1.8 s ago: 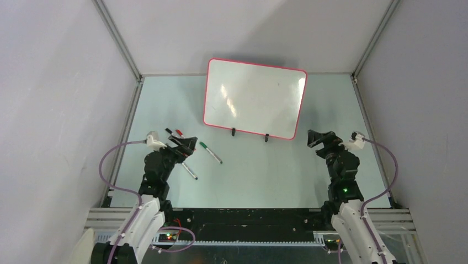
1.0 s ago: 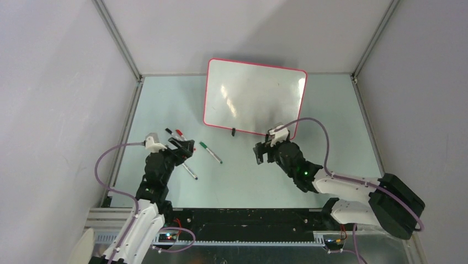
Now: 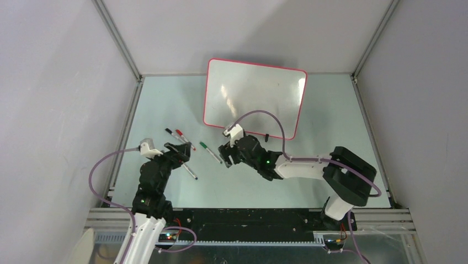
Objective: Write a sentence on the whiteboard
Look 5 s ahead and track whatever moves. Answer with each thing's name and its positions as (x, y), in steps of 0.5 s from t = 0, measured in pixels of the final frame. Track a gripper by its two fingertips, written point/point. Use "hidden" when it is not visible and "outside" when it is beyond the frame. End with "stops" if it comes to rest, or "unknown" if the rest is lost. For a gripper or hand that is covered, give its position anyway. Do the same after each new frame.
white marker with green tip: (212, 154) hidden hidden hidden hidden (205, 160) (204, 160) (205, 160) (208, 156) (203, 138) (207, 130)
green marker cap: (203, 145) hidden hidden hidden hidden (197, 149) (197, 148) (197, 148) (198, 143) (193, 126) (196, 118)
robot's left gripper: (176, 149)/(189, 143) (176, 149)/(189, 143) (176, 150)/(188, 143) (182, 149)/(194, 143) (192, 151)/(199, 147) (195, 149)/(199, 146) (194, 145)/(195, 145) (197, 146)/(197, 146) (201, 141)/(201, 141) (196, 132)/(196, 132) (200, 112)/(200, 112)
robot's right gripper: (220, 155)/(233, 144) (216, 161)/(225, 154) (215, 164)/(218, 161) (220, 166)/(220, 166) (216, 165)/(216, 165) (214, 166)/(214, 166) (213, 166)/(213, 166) (214, 171)/(223, 161) (223, 164)/(233, 154) (216, 140)/(225, 134) (213, 111)/(223, 108)

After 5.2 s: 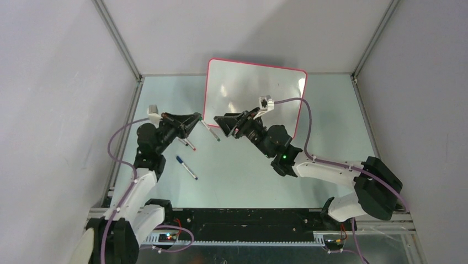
white marker with green tip: (210, 129) (203, 131) (201, 129) (202, 129) (203, 130) (204, 134) (205, 135) (206, 135) (211, 132) (223, 125) (233, 121)
green marker cap: (199, 117) (189, 116) (188, 117) (189, 117) (191, 119) (193, 123) (194, 125) (195, 127) (185, 120) (180, 127) (181, 154)
robot's left gripper: (199, 115)/(199, 115) (190, 113)/(190, 113) (190, 113)/(190, 113) (190, 113)/(190, 113) (192, 117)/(192, 117) (194, 120)/(194, 120) (196, 122)/(196, 122) (195, 123)/(195, 123) (184, 117)/(184, 117) (179, 123)/(179, 123) (180, 155)/(180, 155)
robot's right gripper: (215, 116)/(225, 114) (207, 125)/(214, 122) (202, 130)/(209, 125) (201, 132)/(208, 127) (199, 133)/(206, 130) (199, 134)/(206, 130) (201, 133)/(205, 131) (204, 132)/(205, 132) (212, 132)/(213, 131) (223, 125)/(224, 125) (236, 121)/(237, 120)

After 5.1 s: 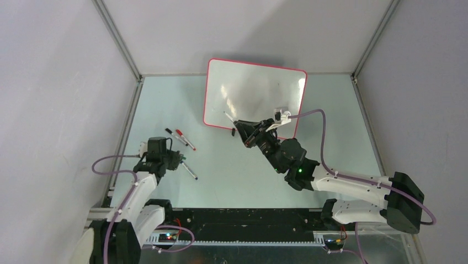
white marker with green tip: (234, 121) (235, 122) (238, 122) (247, 119) (255, 124) (258, 135) (245, 148) (235, 156) (233, 159) stops
robot's left gripper: (181, 156)/(181, 156) (180, 161)/(180, 158) (178, 155)/(180, 147) (196, 137)/(204, 130) (210, 143)/(225, 147) (219, 146)/(233, 158) (228, 154)/(235, 165) (230, 155)/(236, 163) (234, 161)/(234, 161) stops
robot's right gripper: (236, 121)/(237, 121) (237, 122)/(238, 122) (241, 121)/(242, 120) (252, 116)/(253, 116) (254, 119)/(255, 119) (254, 136)/(255, 135) (243, 148)/(244, 147) (235, 155)/(236, 154) (233, 159)/(234, 158) (230, 162)/(235, 157) (229, 163)/(236, 156)

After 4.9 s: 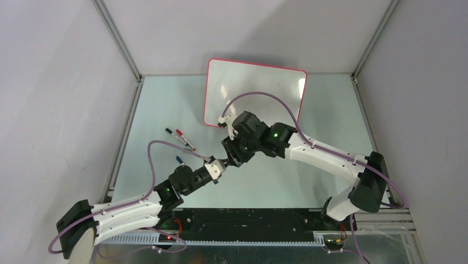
white marker with green tip: (231, 160) (233, 159) (233, 160) (233, 161) (237, 158) (268, 135) (294, 127) (296, 124) (291, 122) (285, 122) (295, 98)
robot's left gripper: (232, 160)/(232, 160) (233, 161)/(233, 161) (234, 161)/(234, 161) (234, 163)/(234, 163) (224, 147)/(238, 166) (204, 141)/(224, 150) (191, 141)/(211, 141) (183, 144)/(204, 141) (178, 140)/(198, 136) (183, 142)/(203, 139) (182, 136)/(202, 132)
robot's right gripper: (230, 163)/(236, 157) (230, 159)/(238, 152) (229, 161)/(236, 156) (233, 162)/(234, 161) (235, 160)/(236, 159) (261, 133)/(263, 133) (293, 126)/(294, 126) (296, 122)/(298, 122) (288, 120)/(289, 121) (283, 122)/(284, 122) (282, 114)/(283, 114)

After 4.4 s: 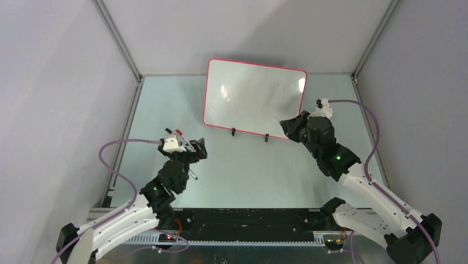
white marker with green tip: (284, 125) (294, 100) (303, 76) (304, 70) (299, 77) (294, 84) (295, 83) (292, 83) (289, 85) stops
robot's left gripper: (181, 141)/(202, 138) (185, 139)/(205, 137) (161, 96)/(178, 85) (179, 91)/(193, 83) (201, 99)/(210, 94) (207, 103)/(214, 99) (214, 112)/(224, 109) (213, 112)/(224, 110) (208, 105)/(220, 103) (208, 103)/(220, 101) (211, 106)/(224, 104)
robot's right gripper: (282, 122)/(283, 123) (281, 117)/(282, 117) (309, 61)/(310, 62) (303, 76)/(304, 77) (292, 82)/(293, 82) (292, 82)/(293, 82) (294, 81)/(295, 81) (291, 82)/(292, 82) stops

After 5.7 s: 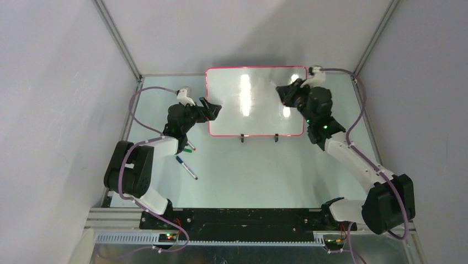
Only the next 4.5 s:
white marker with green tip: (279, 90) (269, 88) (271, 88) (268, 91) (269, 92) (271, 90) (271, 88) (266, 86) (261, 85) (258, 84)
robot's left gripper: (206, 107)/(220, 106) (200, 105)/(215, 103) (193, 104)/(208, 101) (193, 102)/(206, 99) (190, 95)/(203, 93) (187, 78)/(199, 76) (191, 80)/(200, 80) (195, 84)/(205, 83) (201, 87)/(214, 87) (196, 87)/(210, 87)
robot's right gripper: (278, 87)/(279, 87) (268, 87)/(269, 87) (271, 86)/(272, 86) (267, 88)/(268, 88) (268, 89)/(269, 89) (270, 89)/(271, 89) (275, 74)/(277, 74) (267, 66)/(268, 66) (254, 81)/(255, 81) (257, 81)/(258, 81)

